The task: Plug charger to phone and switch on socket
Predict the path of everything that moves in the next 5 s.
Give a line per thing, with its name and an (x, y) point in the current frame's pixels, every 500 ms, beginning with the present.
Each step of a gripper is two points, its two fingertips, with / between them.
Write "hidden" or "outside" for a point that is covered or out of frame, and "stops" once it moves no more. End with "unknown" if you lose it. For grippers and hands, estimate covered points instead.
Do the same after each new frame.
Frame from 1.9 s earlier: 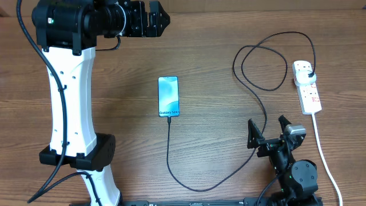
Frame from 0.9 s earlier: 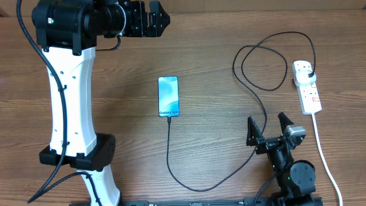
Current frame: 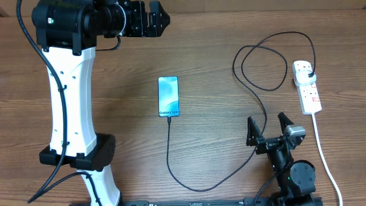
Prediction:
robot's left gripper: (137, 22)/(168, 20) (137, 22)/(168, 20) (134, 79)/(163, 76) (129, 119)/(158, 117) (125, 119)/(154, 120) (126, 109)/(154, 114) (126, 103)/(155, 117) (124, 108)/(153, 126) (111, 113)/(141, 124) (96, 119)/(127, 123) (93, 119)/(125, 122)

